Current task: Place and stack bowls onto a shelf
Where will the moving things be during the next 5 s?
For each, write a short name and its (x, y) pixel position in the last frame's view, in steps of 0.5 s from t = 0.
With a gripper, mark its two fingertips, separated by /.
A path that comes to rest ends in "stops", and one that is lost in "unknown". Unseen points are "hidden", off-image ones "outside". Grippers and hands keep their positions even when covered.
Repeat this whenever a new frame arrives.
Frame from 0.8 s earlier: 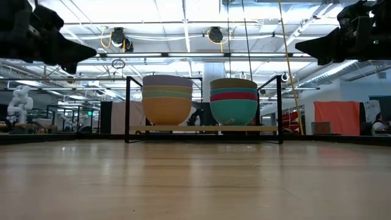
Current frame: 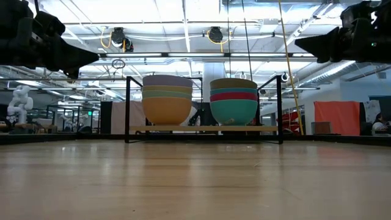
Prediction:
right gripper: (294, 41)/(295, 43) (293, 61)/(294, 63) stops

